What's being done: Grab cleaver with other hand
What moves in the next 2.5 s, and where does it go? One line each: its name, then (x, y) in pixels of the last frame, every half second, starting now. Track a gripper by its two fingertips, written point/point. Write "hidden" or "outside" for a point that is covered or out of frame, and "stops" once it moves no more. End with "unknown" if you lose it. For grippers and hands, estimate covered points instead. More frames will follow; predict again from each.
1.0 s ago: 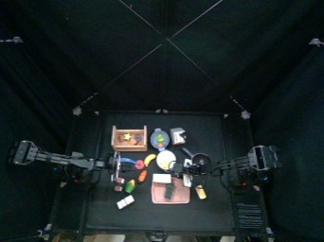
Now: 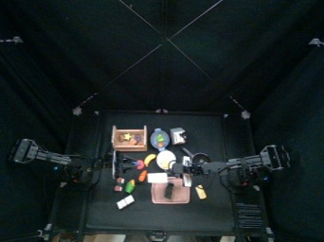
white-bladed toy cleaver: (161, 177) (160, 166) (160, 159) stops
robot's left gripper: (136, 159)/(136, 169) (139, 157)/(140, 165) (140, 155)/(141, 160) (145, 155)/(147, 158) (147, 154)/(148, 156) (147, 155)/(147, 156)
robot's right gripper: (173, 176)/(173, 170) (173, 163)/(174, 157) (172, 156)/(173, 150) stops

